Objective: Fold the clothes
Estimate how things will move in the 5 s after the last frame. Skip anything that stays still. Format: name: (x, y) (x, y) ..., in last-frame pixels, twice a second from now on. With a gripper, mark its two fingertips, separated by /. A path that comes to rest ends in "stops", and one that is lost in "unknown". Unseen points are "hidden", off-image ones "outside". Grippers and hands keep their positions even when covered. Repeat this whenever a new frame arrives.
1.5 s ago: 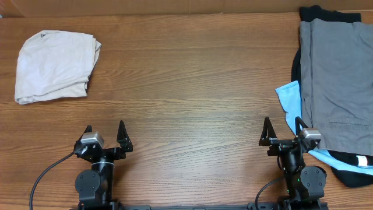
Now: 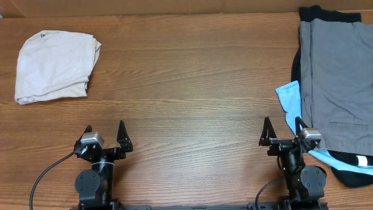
robot's left gripper: (92, 126)/(121, 122) (92, 126)/(121, 122) (90, 126)/(121, 122) (95, 121)/(126, 120) (92, 83)/(125, 84) (92, 57)/(124, 59) (100, 55)/(129, 57) (105, 56)/(132, 55) (123, 61)/(147, 61) (123, 59)/(146, 59) (128, 55)/(141, 55)
robot's right gripper: (266, 118)/(295, 118) (270, 117)/(300, 118) (274, 115)/(304, 118) (275, 114)/(307, 115) (278, 92)/(311, 93) (275, 50)/(308, 54) (301, 71)/(331, 84) (309, 102)/(335, 118) (305, 119)/(325, 131) (319, 126)/(323, 129) (319, 118)/(319, 118)

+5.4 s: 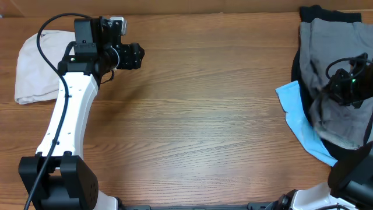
grey shorts: (342, 82) (339, 83) (339, 83) (339, 83) (336, 82) (300, 77) (218, 83) (206, 88) stops
robot's left gripper: (123, 51)/(143, 51) (125, 56)/(141, 56) (127, 64)/(143, 64) (127, 63)/(143, 63) (120, 61)/(132, 60) (84, 52)/(100, 48) (59, 68)/(76, 60) (103, 53)/(120, 53) (158, 29)/(179, 39) (172, 32)/(191, 42) (182, 45)/(200, 54)
robot's right gripper: (321, 91)/(327, 94) (316, 96)/(324, 101) (302, 114)/(316, 121) (306, 124)/(310, 126) (312, 106)/(312, 106) (230, 68)/(230, 68) (133, 121)/(157, 109) (214, 56)/(241, 63) (247, 51)/(272, 65) (254, 58)/(281, 69) (255, 55)/(282, 66)

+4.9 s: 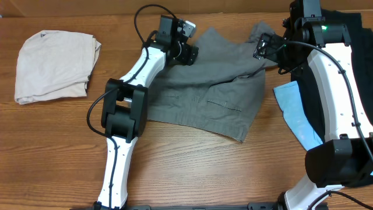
grey shorts: (206, 88) (202, 83) (197, 79) (187, 79) (181, 78) stops
robot's left gripper: (179, 42)/(197, 51) (190, 50)/(191, 50) (161, 27)/(161, 27) (114, 27)/(114, 27) (88, 47)/(115, 42) (101, 47)/(131, 40) (103, 83)/(138, 76) (113, 109)/(140, 100) (111, 124)/(137, 115) (117, 128)/(139, 120) (127, 119)/(128, 119)
robot's right gripper: (254, 55)/(282, 67) (258, 55)/(282, 65) (258, 59)/(281, 68) (254, 73)/(277, 82) (242, 98)/(264, 105) (236, 107)/(259, 114) (228, 112)/(254, 117) (228, 107)/(252, 111) (224, 111)/(245, 114) (226, 121)/(247, 125) (230, 125)/(230, 125)

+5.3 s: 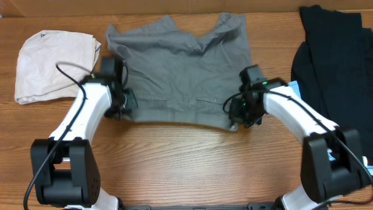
grey shorts: (182, 75) (198, 53) (209, 91) (201, 114) (195, 103) (195, 101) (195, 100) (195, 99) (195, 99) (200, 95) (202, 92)
robot's left gripper: (126, 110)/(126, 110) (106, 17)/(106, 17) (60, 39)/(60, 39) (99, 56)/(99, 56) (127, 41)/(127, 40) (105, 15)/(131, 5) (108, 20)/(139, 18) (126, 10)/(157, 17) (134, 6)/(164, 14) (142, 19)/(168, 26) (124, 26)/(150, 31)
robot's right gripper: (234, 121)/(235, 121) (280, 52)/(280, 52) (347, 72)/(347, 72) (288, 63)/(288, 63) (253, 42)/(255, 43) (242, 14)/(267, 20) (236, 69)/(263, 76) (242, 97)/(245, 98) (253, 91)/(253, 91) (261, 66)/(261, 66) (258, 62)/(270, 68)

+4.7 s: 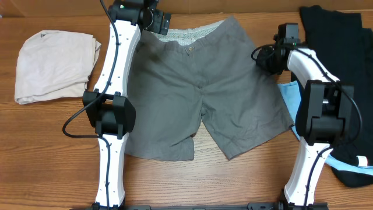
grey shorts: (203, 92) (202, 92) (202, 92) (199, 94) (186, 98) (172, 101) (172, 97) (180, 89) (192, 88) (195, 89) (195, 89)
robot's left gripper: (138, 16)/(165, 22) (113, 27)/(138, 31) (131, 38)/(150, 42) (136, 52)/(136, 52) (86, 74)/(96, 69) (105, 21)/(127, 20) (116, 9)/(140, 12) (116, 1)/(140, 6) outside/(143, 1) (151, 23)/(169, 32) (155, 40)/(170, 49)
robot's right gripper: (258, 62)/(263, 65) (260, 52)/(273, 58) (245, 54)/(259, 58) (246, 56)/(259, 60) (247, 61)/(260, 66) (251, 83)/(267, 87) (260, 94)/(260, 94) (267, 50)/(267, 51) (276, 30)/(287, 36) (276, 28)/(299, 41) (267, 32)/(289, 43)

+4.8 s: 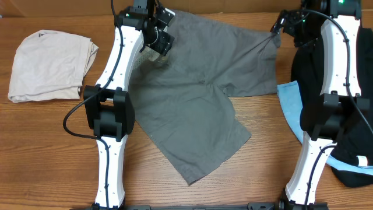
grey shorts: (195, 89) (195, 89) (195, 89) (195, 89) (195, 89) (190, 87) (176, 82) (167, 80) (167, 80) (167, 80) (172, 79)
robot's left gripper: (155, 37)/(171, 46) (156, 45)/(170, 53) (157, 49)/(170, 55) (164, 52)/(164, 52) (158, 46)/(171, 50) (166, 52)/(166, 52) (125, 42)/(125, 42) (106, 49)/(133, 45) (89, 27)/(120, 21) (89, 22)/(122, 19) (90, 22)/(122, 19)
robot's right gripper: (270, 31)/(294, 44) (266, 33)/(288, 43) (267, 33)/(288, 43) (267, 33)/(289, 43) (267, 34)/(289, 44) (267, 34)/(289, 45) (266, 37)/(288, 47) (252, 56)/(273, 66) (216, 74)/(239, 77) (220, 94)/(236, 96) (225, 101)/(225, 101)

